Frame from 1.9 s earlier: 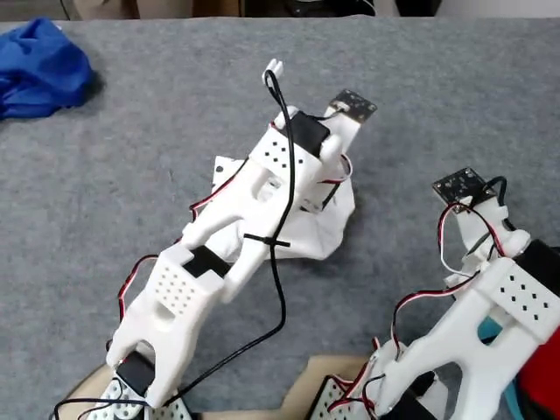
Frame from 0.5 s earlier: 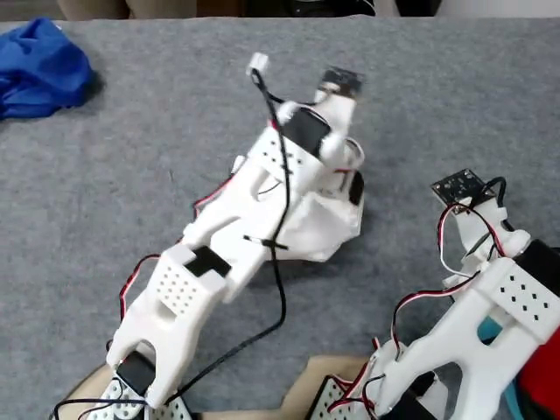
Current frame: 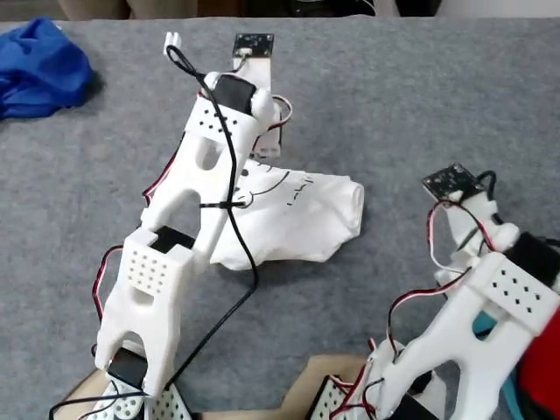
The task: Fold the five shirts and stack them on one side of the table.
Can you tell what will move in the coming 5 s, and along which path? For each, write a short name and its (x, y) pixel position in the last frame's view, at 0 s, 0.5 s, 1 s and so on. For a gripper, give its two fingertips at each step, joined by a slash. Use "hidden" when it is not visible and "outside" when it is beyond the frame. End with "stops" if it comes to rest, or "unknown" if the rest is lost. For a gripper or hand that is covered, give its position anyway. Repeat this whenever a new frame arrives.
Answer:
white printed shirt: (283, 213) (283, 213) (283, 213) (283, 213) (284, 216) (286, 221) (288, 226) stops
left gripper: (255, 165)/(264, 165) (242, 174)/(250, 175) (232, 177)/(241, 178) (223, 180)/(231, 180) (219, 181)/(227, 181) stops
right gripper: (452, 287)/(458, 282) (405, 261)/(417, 252) (365, 236)/(383, 224) (326, 211)/(350, 196) (315, 202)/(337, 187) (323, 202)/(338, 192) (331, 203)/(339, 197) (299, 178)/(306, 174) (292, 195)/(299, 192) (296, 197)/(303, 192) (299, 209)/(306, 205)

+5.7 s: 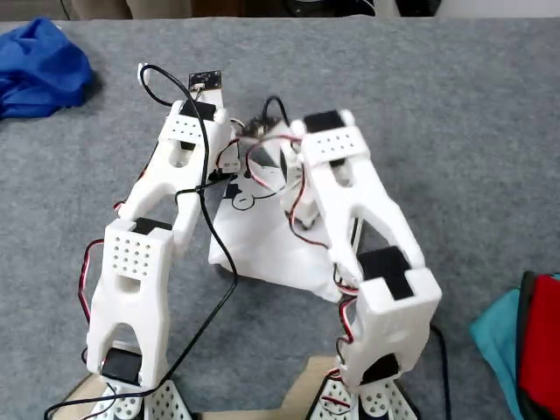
right gripper: (303, 227)/(310, 222) (302, 213)/(310, 209) (297, 207)/(304, 203) (297, 215)/(304, 211) (304, 214)/(312, 209) (306, 218)/(314, 213) (307, 220)/(314, 216) (314, 220)/(322, 216) (320, 229)/(328, 225) (326, 253)/(334, 249) (331, 265)/(338, 260)

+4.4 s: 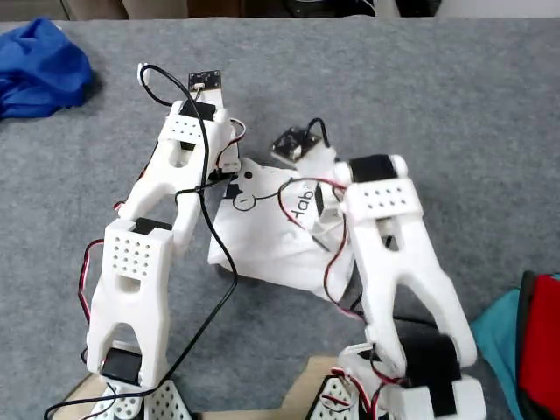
left gripper: (219, 181)/(227, 181) (219, 181)/(227, 181) (219, 181)/(227, 181) (219, 181)/(227, 181) (219, 181)/(227, 181) (219, 181)/(227, 181) (219, 181)/(227, 181) (204, 159)/(213, 158) (204, 159)/(246, 153) (212, 164)/(261, 158) (213, 165)/(264, 160)
right gripper: (325, 249)/(333, 244) (331, 272)/(339, 267) (330, 237)/(338, 232) (310, 233)/(318, 228) (317, 257)/(325, 253) (326, 282)/(334, 277) (336, 288)/(344, 283) (351, 208)/(361, 203) (349, 203)/(378, 189) (350, 213)/(384, 196) (351, 195)/(385, 181)

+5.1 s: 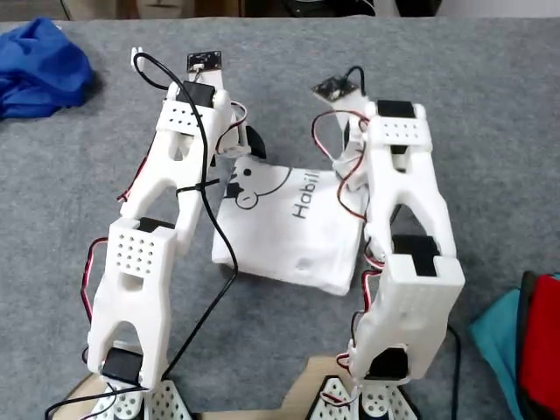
left gripper: (213, 165)/(264, 160) (207, 165)/(258, 158) (211, 157)/(255, 150) (236, 172)/(244, 170) (224, 179)/(232, 177) (219, 169)/(227, 168) (222, 181)/(231, 181) (215, 239)/(224, 239) (214, 239)/(223, 239) (205, 205)/(214, 205) (194, 162)/(204, 163)
right gripper: (352, 190)/(385, 177) (340, 180)/(373, 167) (341, 172)/(373, 160) (341, 180)/(372, 168) (332, 192)/(364, 179) (331, 182)/(363, 169) (328, 182)/(361, 169) (318, 234)/(349, 217) (330, 229)/(362, 215) (337, 244)/(367, 230) (343, 263)/(371, 250)

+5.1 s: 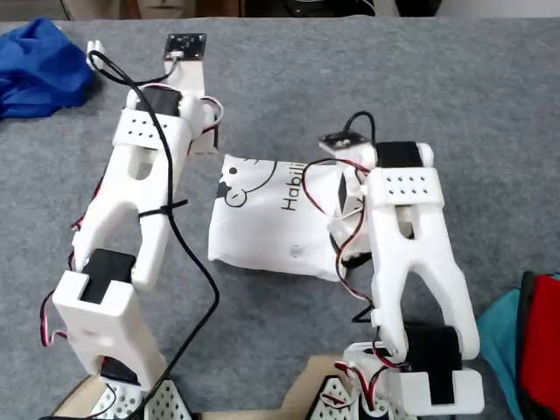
white printed shirt: (285, 218) (285, 217) (286, 214) (289, 209) (301, 200) (305, 196) (306, 195) (306, 195) (309, 194) (322, 189) (334, 184)
right gripper: (344, 267)/(372, 254) (307, 253)/(353, 250) (310, 257)/(347, 260) (317, 256)/(345, 264) (343, 236)/(364, 240) (349, 225)/(374, 230) (351, 216)/(378, 225) (356, 199)/(378, 221) (354, 190)/(373, 215) (368, 178)/(381, 195) (381, 165)/(389, 175)

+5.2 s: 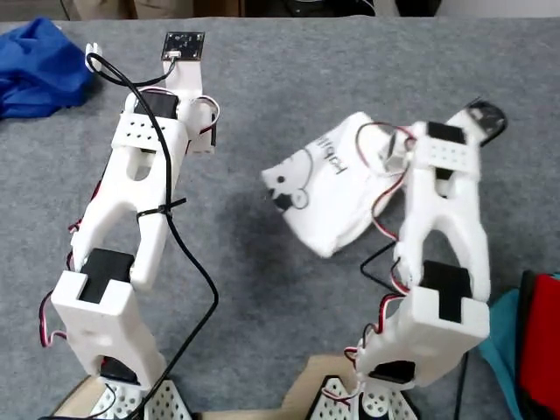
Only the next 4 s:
white printed shirt: (339, 182) (411, 184) (486, 229) (510, 260) (535, 291) (558, 322) (558, 326) (558, 333) (558, 341)
left gripper: (191, 154)/(201, 155) (191, 154)/(201, 155) (199, 157)/(209, 158) (195, 159)/(205, 160) (190, 160)/(202, 162) (186, 162)/(198, 164) (185, 164)/(197, 165) (156, 153)/(169, 154) (58, 136)/(87, 130)
right gripper: (387, 160)/(392, 167) (461, 157)/(466, 164) (547, 186)/(551, 194) outside outside outside outside outside (516, 177)/(538, 194)

